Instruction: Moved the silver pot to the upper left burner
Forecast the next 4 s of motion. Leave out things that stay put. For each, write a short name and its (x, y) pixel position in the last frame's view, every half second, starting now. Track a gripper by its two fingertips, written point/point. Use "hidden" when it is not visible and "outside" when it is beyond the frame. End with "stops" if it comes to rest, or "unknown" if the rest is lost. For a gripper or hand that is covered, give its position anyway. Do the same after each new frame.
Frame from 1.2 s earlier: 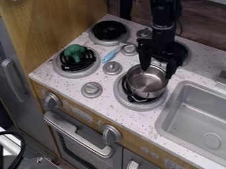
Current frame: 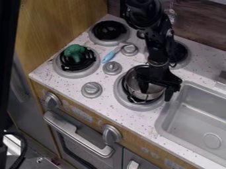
silver pot: (145, 83) (144, 84) (138, 86) (126, 62) (110, 40) (107, 32) (109, 30) (108, 28) (106, 28)
black robot gripper: (144, 93)/(167, 101) (148, 93)/(163, 99) (154, 96)/(157, 98) (140, 72)/(143, 73) (124, 49)/(127, 50) (120, 41)/(123, 42) (119, 38)/(122, 40) (118, 35)/(123, 38) (113, 36)/(122, 42)

